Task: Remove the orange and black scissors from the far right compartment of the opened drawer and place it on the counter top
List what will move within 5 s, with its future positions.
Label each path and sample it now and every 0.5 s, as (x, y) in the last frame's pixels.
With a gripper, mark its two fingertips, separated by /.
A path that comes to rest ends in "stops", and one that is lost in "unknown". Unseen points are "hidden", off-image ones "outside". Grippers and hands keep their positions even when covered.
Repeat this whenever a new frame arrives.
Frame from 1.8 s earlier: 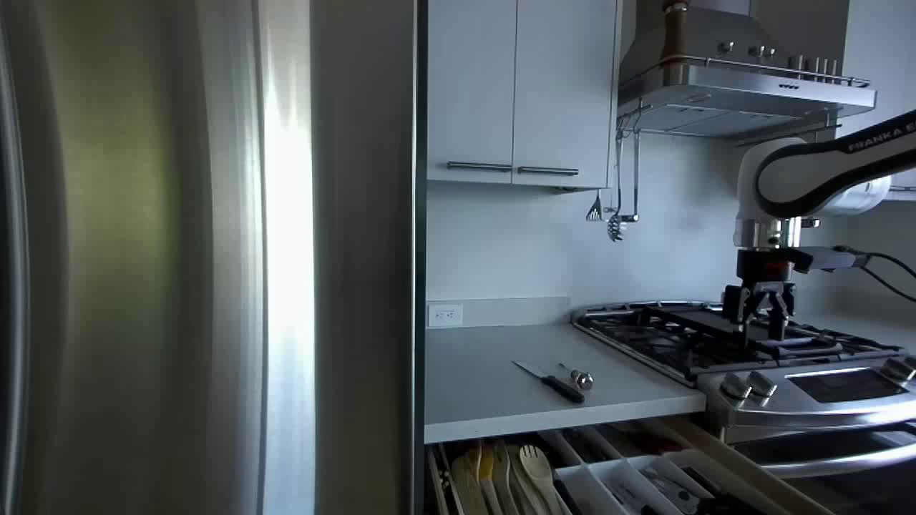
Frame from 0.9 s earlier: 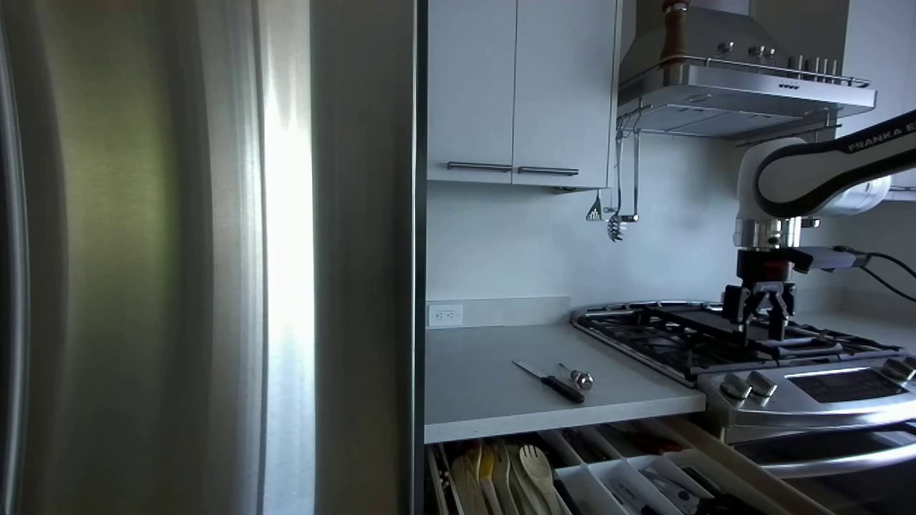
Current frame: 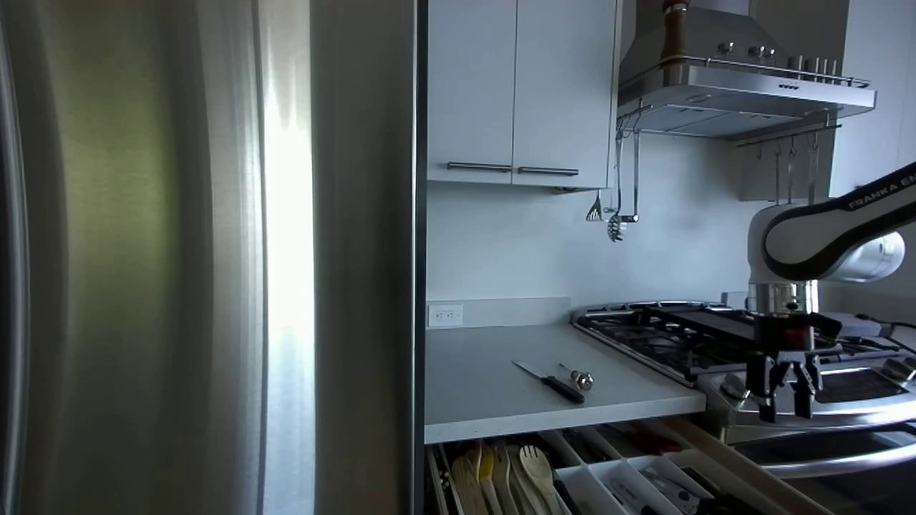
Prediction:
gripper: (802, 416)/(770, 421) (795, 449)/(769, 447) (784, 475)/(757, 471) (785, 502)/(756, 497) outside/(757, 512) (781, 513)/(751, 506) outside/(758, 510) outside outside outside outside

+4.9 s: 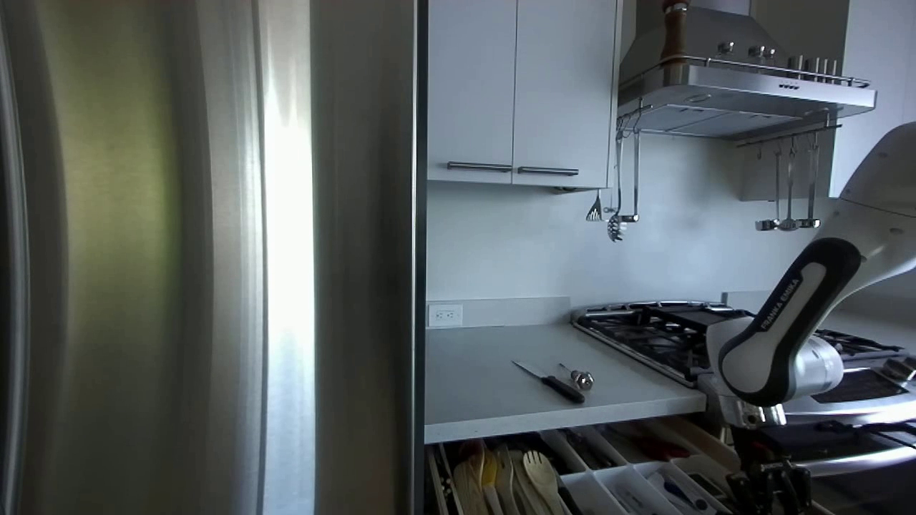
orange and black scissors: hidden hidden hidden hidden (788, 460) (781, 416) (740, 368) (698, 348) (679, 359) (659, 370) (642, 375)
gripper: outside outside outside (806, 501)/(794, 506) (807, 459)/(799, 463) (809, 414)/(804, 417) (758, 370)/(755, 372) (688, 333)/(681, 335) (673, 348)/(665, 353) (670, 373)/(662, 378) (648, 373)/(641, 379)

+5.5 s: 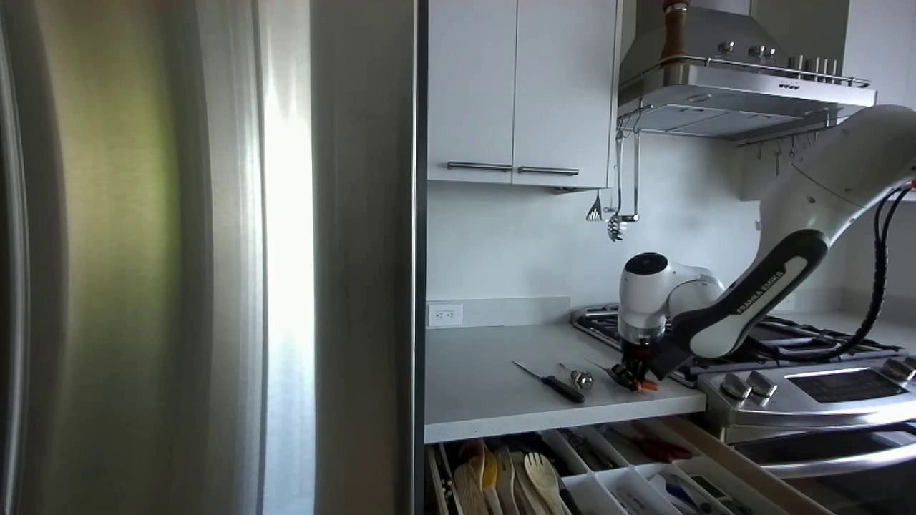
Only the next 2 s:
gripper: (637, 383)/(629, 388) (636, 369)/(616, 384) (654, 363)/(628, 379) (703, 343)/(678, 350) (755, 326)/(733, 329)

